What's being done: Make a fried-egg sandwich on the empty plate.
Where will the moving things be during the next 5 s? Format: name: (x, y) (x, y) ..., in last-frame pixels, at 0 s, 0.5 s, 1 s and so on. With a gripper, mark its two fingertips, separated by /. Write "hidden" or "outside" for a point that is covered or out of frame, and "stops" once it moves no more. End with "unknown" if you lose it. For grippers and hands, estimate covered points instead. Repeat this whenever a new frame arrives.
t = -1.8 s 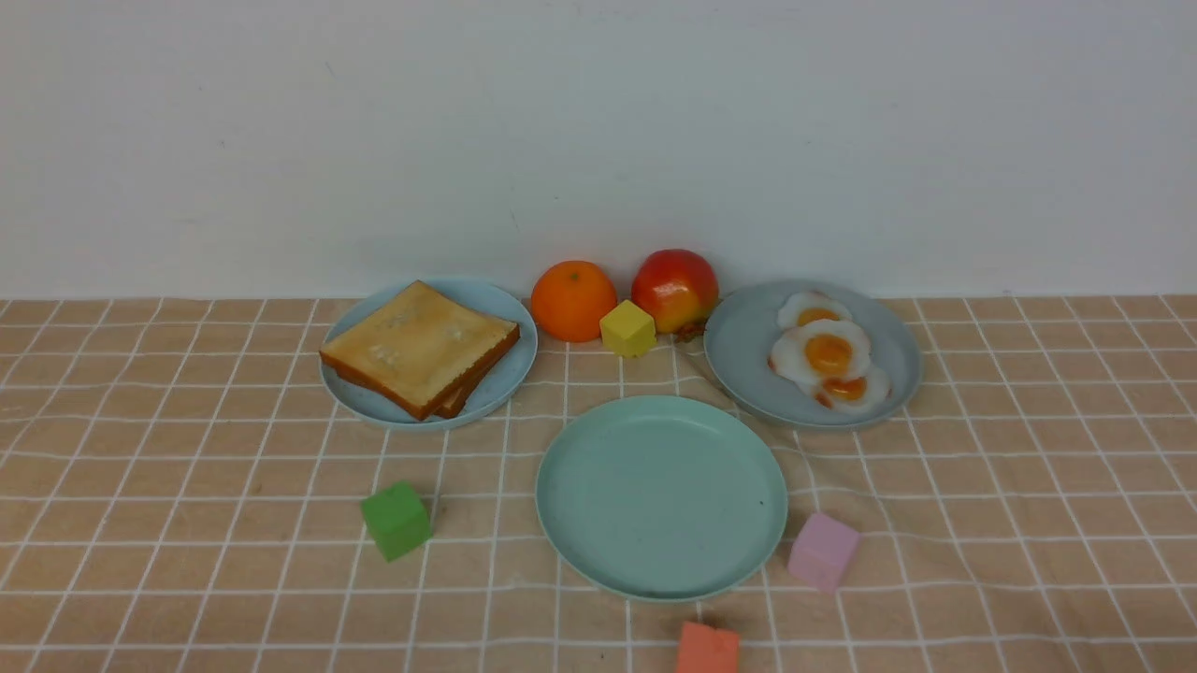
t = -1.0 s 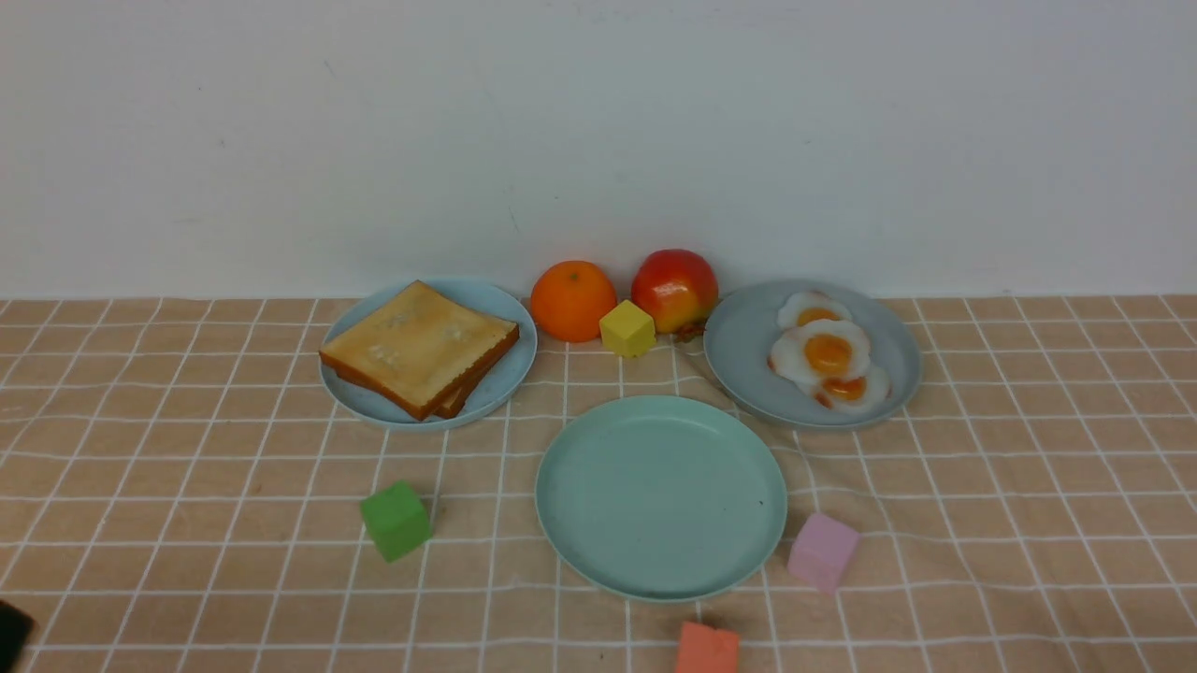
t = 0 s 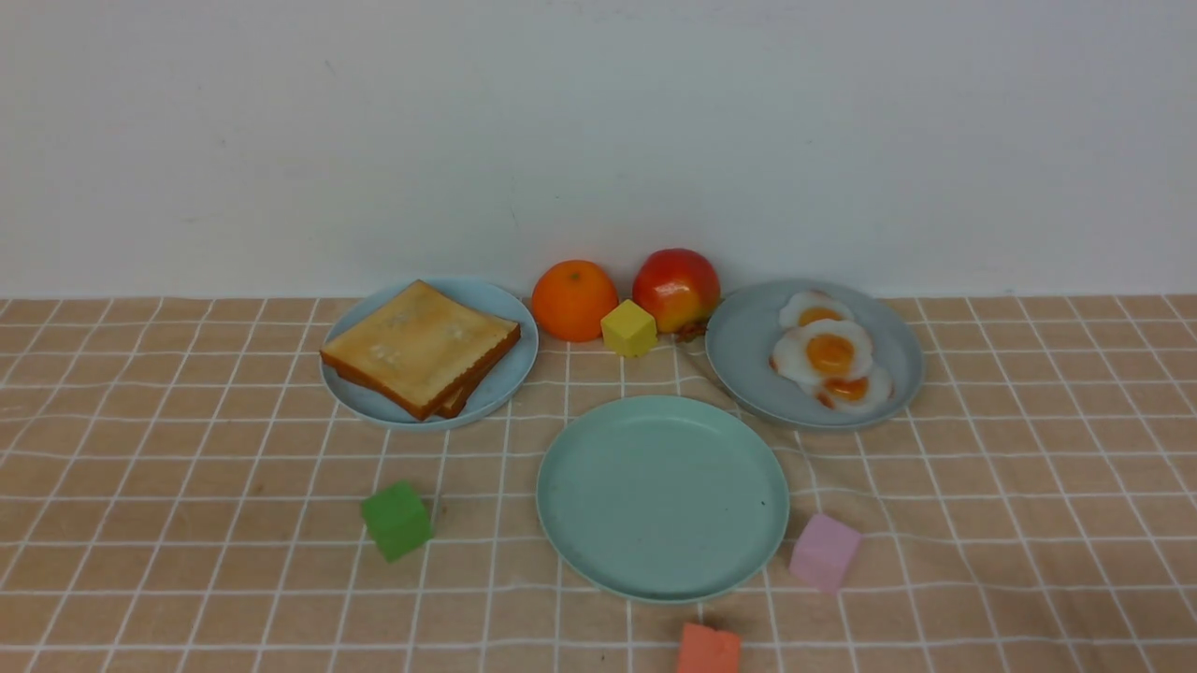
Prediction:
robot's left gripper: outside (130, 310)/(130, 310) (214, 211)/(214, 211) (236, 185)/(236, 185) (212, 167)/(212, 167) (318, 407)/(318, 407) (415, 402)/(415, 402) (446, 340)/(451, 342) (428, 339)/(467, 361) (436, 348)/(472, 375) (451, 366)/(461, 374)
robot's right gripper: outside outside (1181, 537)/(1184, 536) (1174, 510)/(1181, 508) (1172, 511)/(1182, 508) (1170, 511)/(1183, 507) (1167, 509)/(1184, 504) (1163, 479)/(1183, 473) (1160, 520)/(1182, 513) (1158, 529)/(1180, 522) (1160, 551)/(1183, 544)

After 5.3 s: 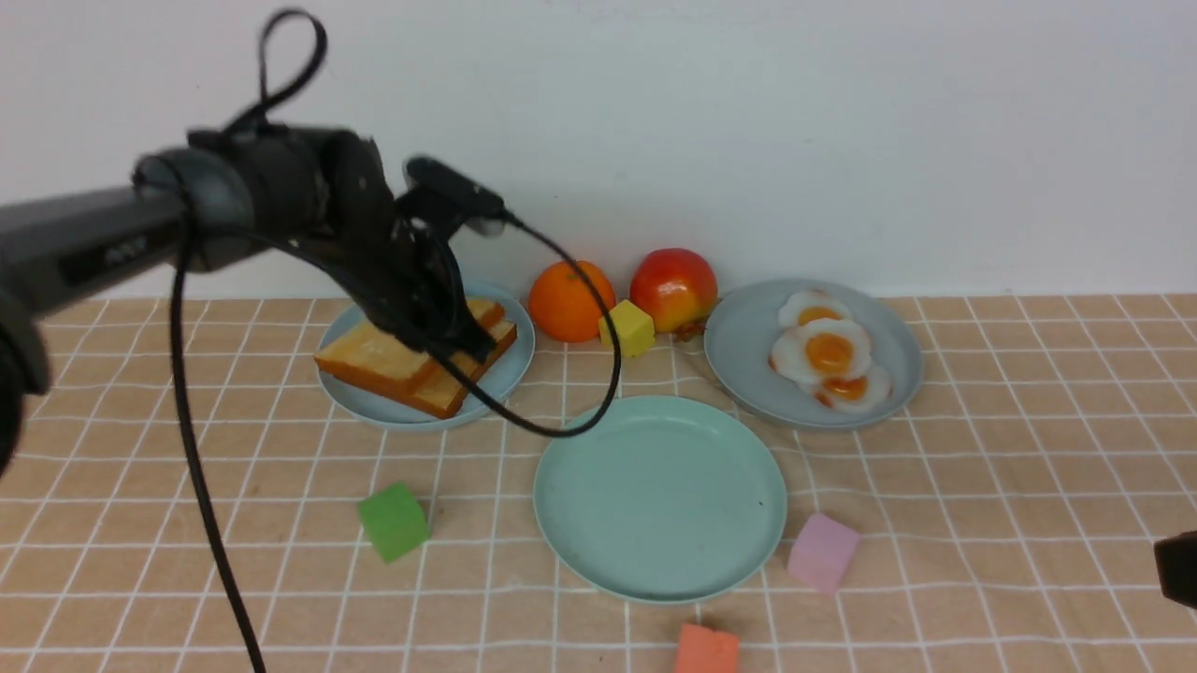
slice of toast: (412, 338) (658, 415) (650, 483) stops
fried egg: (821, 353) (821, 353) (821, 353) (821, 353) (821, 353) (821, 353) (820, 353) (814, 352) (804, 355) (827, 317) (767, 353)
robot's left gripper: (453, 341)/(454, 343) (690, 419)/(691, 419) (691, 500)/(695, 506) (678, 384)/(727, 428) (444, 361)/(444, 361) (314, 477)/(314, 477) (393, 511)/(393, 511) (401, 509)/(401, 509) (401, 510)/(401, 510) (383, 493)/(383, 493) (343, 549)/(343, 549)
robot's right gripper: (1162, 567)/(1185, 560) outside outside (1172, 521)/outside (914, 380)/(977, 378) (855, 347)/(902, 357) (838, 333)/(880, 348) (822, 317)/(862, 335) (831, 328)/(845, 334) (875, 227)/(884, 230) (779, 323)/(788, 326)

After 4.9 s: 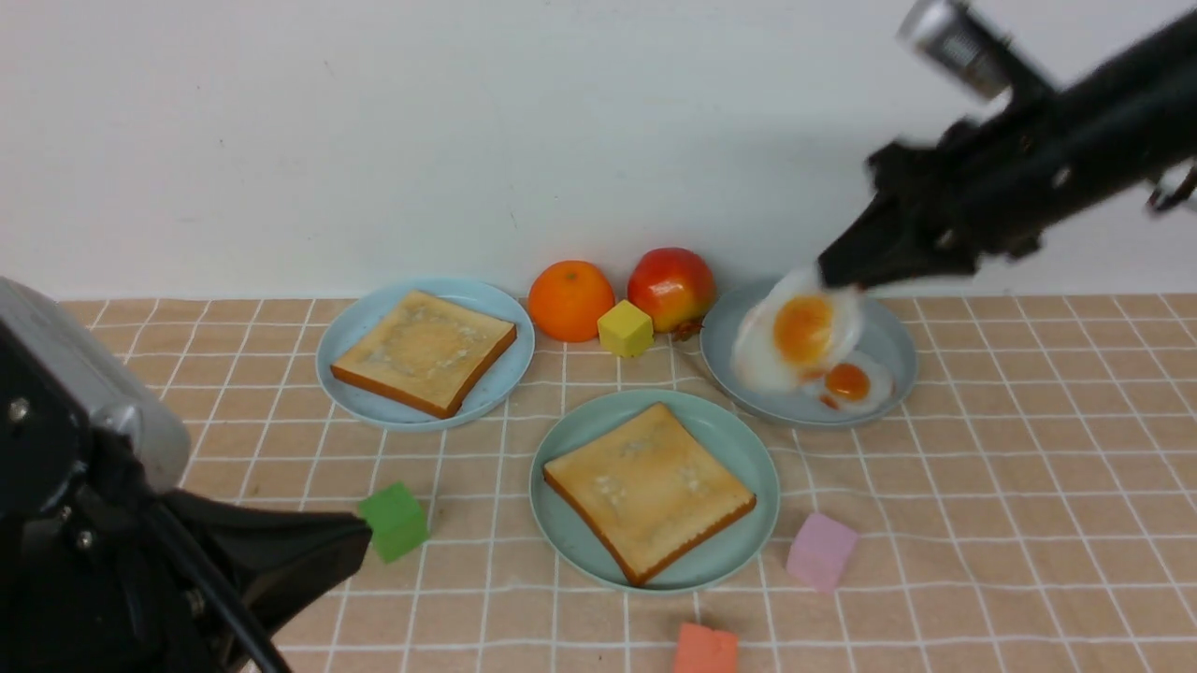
slice of toast: (425, 353) (425, 353) (425, 353) (425, 353) (425, 353) (425, 353) (425, 353) (425, 353) (436, 341) (523, 325) (661, 435)
fried egg: (797, 331) (649, 443) (650, 465) (651, 488) stops
robot's left gripper: (355, 539)/(355, 539) (340, 552)/(340, 552) (339, 553)/(341, 554) (403, 612)/(405, 613) (420, 390)/(420, 390) (441, 350)/(441, 350) (445, 354)/(484, 376) (447, 380)/(471, 394) (455, 358)/(455, 358) (584, 370)/(584, 370) (666, 485)/(666, 485)
robot's right gripper: (830, 269)/(839, 272) (676, 393)/(685, 397) (660, 428)/(683, 438) (881, 359)/(905, 358) (1127, 410)/(1129, 410) (1168, 459)/(1171, 459) (1159, 470)/(1165, 469) (1152, 476)/(1160, 474) (1159, 475)/(1169, 472) outside outside

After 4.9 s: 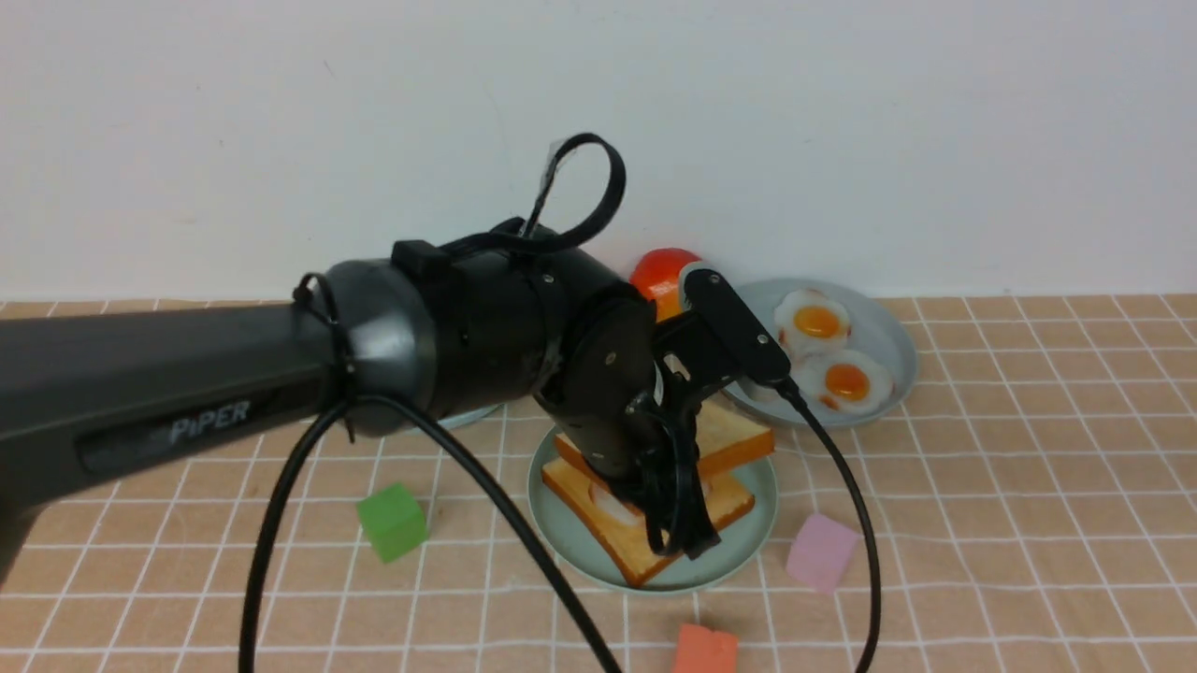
slice of toast: (664, 428) (647, 464) stops
robot's left gripper: (666, 480)/(666, 480) (652, 516)/(652, 516) (652, 514)/(680, 547) (679, 265)/(679, 265) (286, 488)/(286, 488) (228, 588)/(228, 588) (237, 603)/(237, 603) (242, 613)/(243, 614) stops

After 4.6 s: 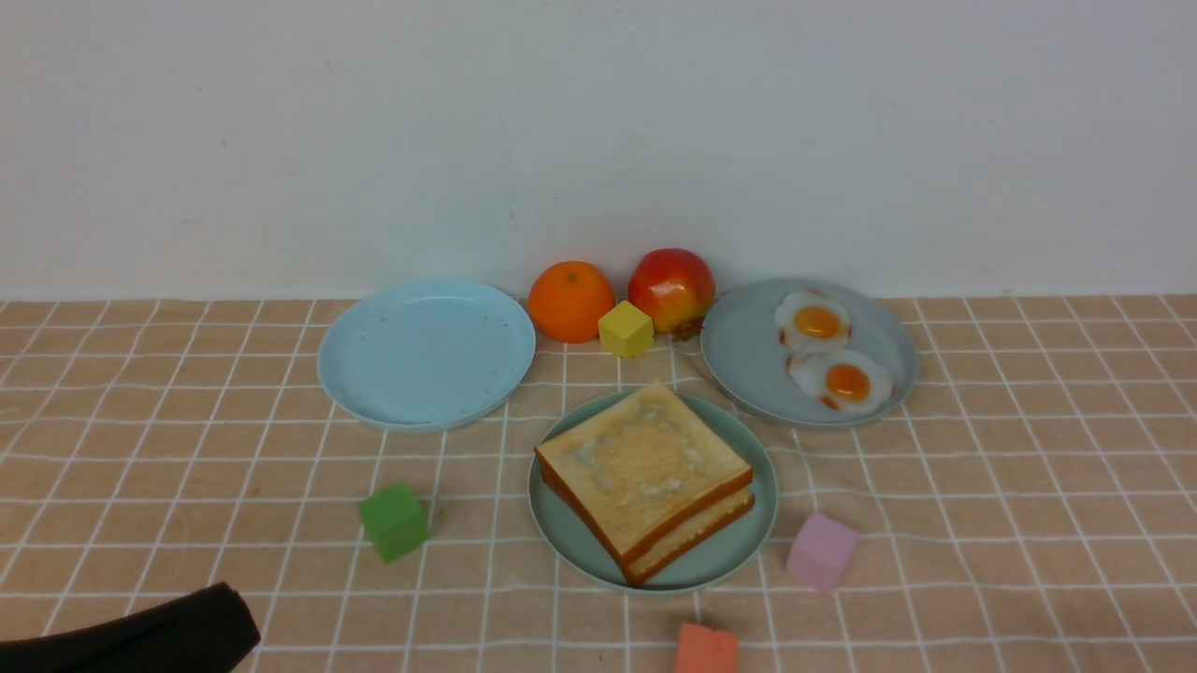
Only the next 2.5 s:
robot's left gripper: (242, 614)/(247, 620) (231, 598)/(238, 606) outside outside stops

